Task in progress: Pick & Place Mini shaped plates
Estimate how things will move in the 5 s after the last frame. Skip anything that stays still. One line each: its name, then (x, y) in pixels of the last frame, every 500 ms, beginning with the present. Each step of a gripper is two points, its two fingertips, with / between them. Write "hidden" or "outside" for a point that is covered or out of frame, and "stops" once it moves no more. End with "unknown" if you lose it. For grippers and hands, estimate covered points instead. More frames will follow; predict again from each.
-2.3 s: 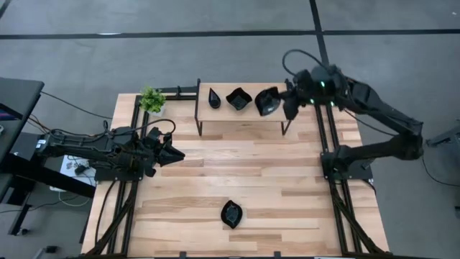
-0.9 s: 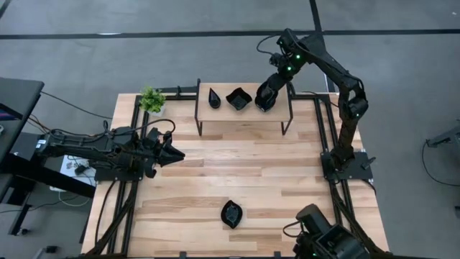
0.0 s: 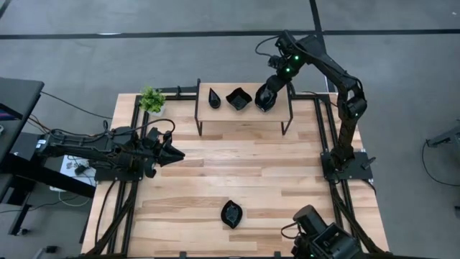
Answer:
robot's right gripper: (270, 89)/(270, 89) (270, 93)/(270, 93) (270, 93)/(270, 93) (269, 94)/(270, 92) (274, 91)/(275, 89) (281, 81)/(282, 79) (290, 97)/(290, 95) (275, 120)/(275, 117) (285, 124)/(284, 121) (288, 129)/(287, 126) (284, 133)/(283, 131)

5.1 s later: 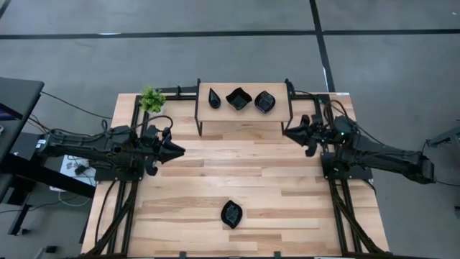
robot's left gripper: (185, 151)/(184, 154) (204, 161)/(204, 164) (218, 187)/(219, 189) (221, 201)/(223, 202) (224, 205)/(226, 205) (221, 205)/(223, 205) (222, 195)/(225, 195) (224, 198)/(227, 198) (222, 202)/(225, 202) (223, 208)/(226, 208) (224, 205)/(227, 205)

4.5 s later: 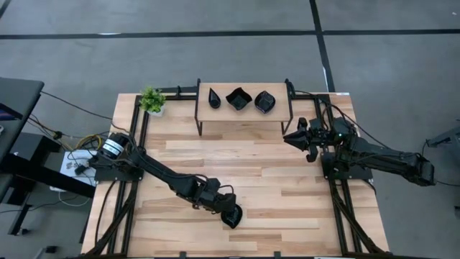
black leaf-shaped dish: (231, 214) (231, 214) (231, 214) (231, 214) (231, 214) (231, 214) (233, 212) (238, 200) (243, 170) (243, 144) (243, 141)
robot's left gripper: (223, 208)/(226, 208) (224, 205)/(227, 205) (224, 207)/(227, 207) (220, 207)/(226, 208) (221, 207)/(228, 208) (222, 210)/(229, 211) (225, 210)/(226, 210) (230, 204)/(230, 204) (238, 162)/(238, 162) (236, 139)/(236, 139) (236, 136)/(236, 136)
robot's right gripper: (283, 141)/(282, 138) (283, 139)/(282, 137) (283, 139)/(282, 137) (283, 139)/(282, 137) (283, 139)/(282, 137) (283, 139)/(282, 137) (283, 139)/(282, 137) (283, 138)/(282, 137) (292, 133)/(290, 132) (281, 142)/(279, 139) (258, 135)/(259, 133)

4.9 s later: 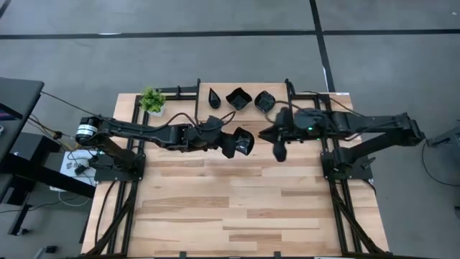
black leaf-shaped dish: (243, 141) (243, 140) (243, 140) (243, 140) (243, 140) (244, 141) (244, 142) (255, 111) (262, 99) (265, 96) (265, 98)
robot's left gripper: (236, 136)/(236, 136) (236, 134)/(236, 135) (236, 135)/(236, 135) (236, 134)/(236, 134) (237, 134)/(237, 134) (238, 133)/(238, 134) (232, 126)/(237, 130) (215, 126)/(219, 130) (203, 136)/(205, 141) (197, 137)/(198, 142) (186, 143)/(185, 149)
robot's right gripper: (260, 136)/(261, 133) (253, 142)/(255, 136) (249, 136)/(251, 131) (246, 136)/(248, 131) (247, 134)/(247, 133) (246, 134)/(246, 134) (247, 133)/(247, 133) (261, 102)/(261, 102) (267, 91)/(267, 91) (272, 87)/(272, 87) (270, 89)/(270, 89)

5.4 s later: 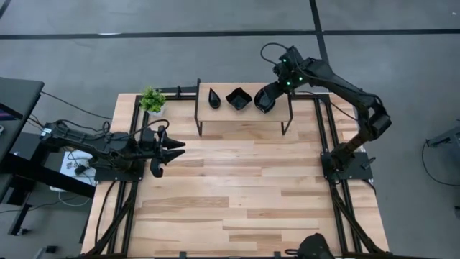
robot's left gripper: (186, 144)/(185, 151) (186, 144)/(185, 151) (186, 144)/(185, 150) (186, 145)/(185, 151) (177, 142)/(176, 149) (179, 146)/(179, 152) (180, 131)/(181, 137) (181, 129)/(182, 134) (181, 136)/(181, 141) (179, 138)/(180, 144) (179, 140)/(179, 146)
robot's right gripper: (269, 91)/(269, 91) (269, 93)/(269, 93) (269, 95)/(271, 94) (279, 88)/(280, 87) (305, 111)/(305, 111) (306, 120)/(306, 120) (297, 127)/(298, 126) (291, 127)/(292, 126) (292, 130)/(292, 129) (290, 134)/(290, 133) (289, 136)/(290, 135)

